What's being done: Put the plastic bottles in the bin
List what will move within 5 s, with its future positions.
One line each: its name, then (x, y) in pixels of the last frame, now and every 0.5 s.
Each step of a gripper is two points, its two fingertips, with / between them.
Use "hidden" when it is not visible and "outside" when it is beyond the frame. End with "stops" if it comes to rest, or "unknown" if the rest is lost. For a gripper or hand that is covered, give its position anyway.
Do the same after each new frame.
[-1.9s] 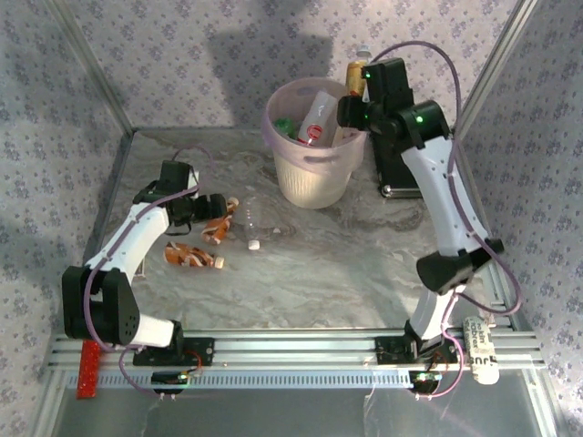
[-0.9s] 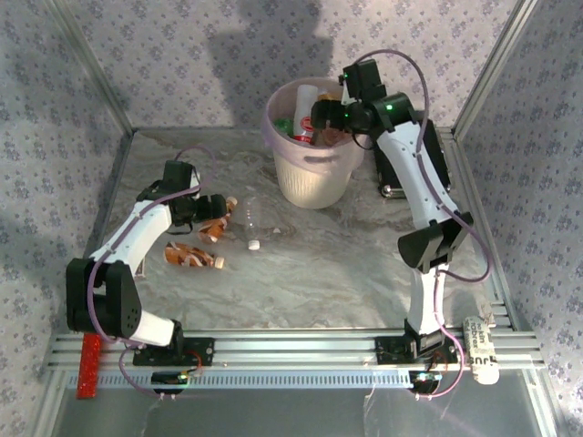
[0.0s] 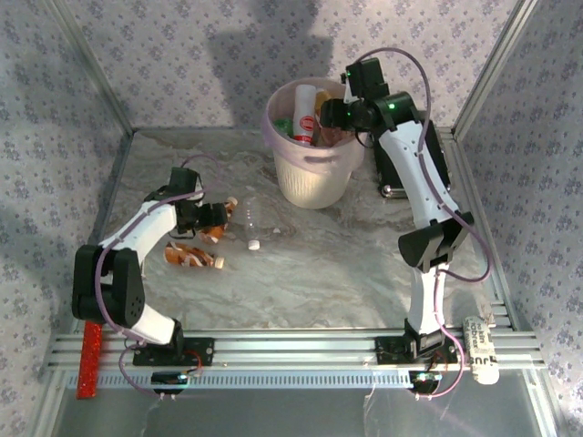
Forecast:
brown coffee bottle: (218, 221) (219, 221) (221, 219) (221, 204) (230, 140) (260, 81) (279, 86) (278, 98) (281, 109) (288, 113) (288, 113)
robot's left gripper: (196, 225)/(221, 219) (199, 232)/(224, 226) (208, 238)/(226, 234) (207, 232)/(224, 228) (211, 162)/(230, 159) (250, 113)/(268, 109) (262, 115)/(283, 111) (255, 124)/(283, 122) (265, 127)/(295, 129) (267, 121)/(294, 124) (264, 101)/(283, 101)
robot's right gripper: (327, 116)/(349, 118) (339, 121)/(374, 122) (343, 167)/(377, 167) (350, 175)/(383, 176) (354, 184)/(387, 185) (356, 186)/(389, 188) (361, 187)/(394, 189) stops

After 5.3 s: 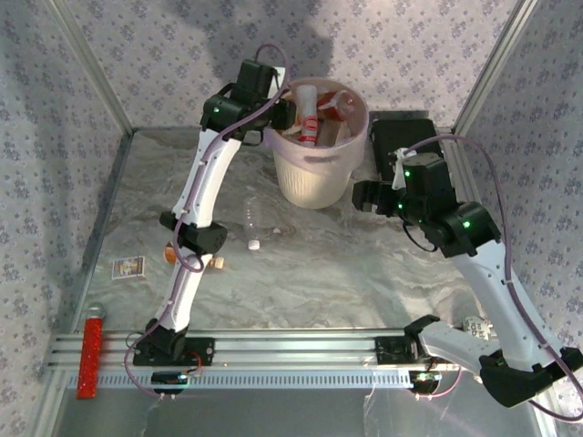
clear bottle with white cap: (252, 223) (252, 223) (252, 223) (252, 223) (252, 223) (252, 223) (252, 223) (253, 222) (284, 173) (328, 110) (340, 115)
robot's left gripper: (278, 113)/(289, 114) (279, 122)/(293, 125) (250, 102)/(279, 107) (235, 118)/(266, 127) (204, 153)/(235, 161) (171, 194)/(201, 191) (179, 218)/(207, 212) (182, 229)/(209, 221) (186, 228)/(212, 220) (190, 230)/(215, 221) (191, 231)/(215, 222)
robot's right gripper: (358, 190)/(390, 192) (357, 191)/(388, 193) (324, 200)/(356, 195) (273, 224)/(306, 211) (252, 233)/(284, 220) (240, 234)/(266, 225) (244, 228)/(265, 222) (246, 227)/(262, 223) (240, 194)/(259, 187) (329, 110)/(351, 113) (332, 106)/(354, 116)

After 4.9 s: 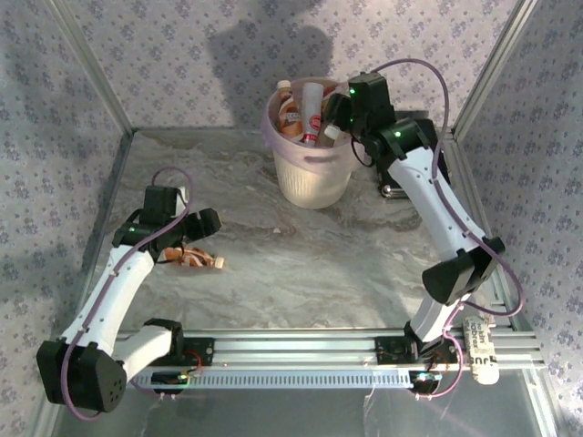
clear bottle with white cap: (343, 111) (331, 130) (329, 134) (320, 138) (324, 136) stops
brown coffee bottle: (192, 257) (192, 257) (192, 257) (192, 257) (192, 257) (195, 253) (197, 249) (200, 245) (241, 215) (265, 214) (276, 216)
robot's left gripper: (190, 231)/(215, 222) (191, 231)/(216, 222) (191, 232)/(216, 222) (189, 235)/(214, 225) (174, 253)/(205, 239) (175, 265)/(201, 245) (185, 260)/(199, 245) (190, 248)/(203, 237) (237, 212)/(249, 213) (269, 203)/(276, 213) (276, 206)/(282, 217)
robot's right gripper: (335, 105)/(355, 114) (331, 109)/(360, 121) (337, 101)/(353, 106) (327, 110)/(345, 114) (339, 118)/(367, 121) (360, 151)/(388, 151) (364, 162)/(392, 162) (355, 165)/(381, 165) (328, 185)/(350, 185) (288, 198)/(311, 194) (271, 189)/(288, 185)

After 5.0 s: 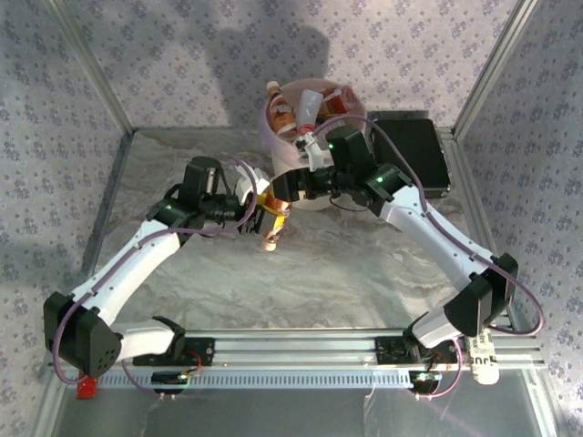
brown coffee bottle: (276, 216) (278, 207) (307, 116) (302, 78) (297, 91) (298, 97) stops
robot's left gripper: (276, 206)/(282, 217) (276, 196)/(286, 212) (249, 197)/(271, 214) (225, 207)/(251, 212) (220, 210)/(246, 212) (222, 210)/(247, 210) (222, 210)/(247, 210) (222, 211)/(247, 211) (220, 211)/(245, 210) (197, 211)/(227, 208) (167, 227)/(199, 219)
robot's right gripper: (271, 189)/(288, 185) (275, 184)/(288, 181) (309, 96)/(326, 95) (293, 59)/(312, 56) (292, 84)/(310, 80) (294, 88)/(311, 85) (295, 88)/(324, 84) (303, 87)/(326, 84) (299, 89)/(326, 86) (345, 94)/(385, 91) (399, 178)/(437, 181)

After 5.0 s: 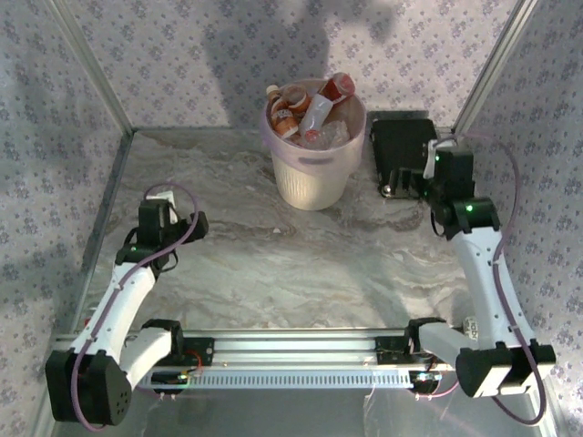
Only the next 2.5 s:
robot's left gripper: (167, 227)/(199, 219) (152, 227)/(184, 216) (156, 219)/(187, 211) (161, 212)/(192, 207) stops
robot's right gripper: (399, 177)/(437, 180) (396, 218)/(430, 221) (397, 219)/(430, 223) (389, 212)/(420, 213) stops

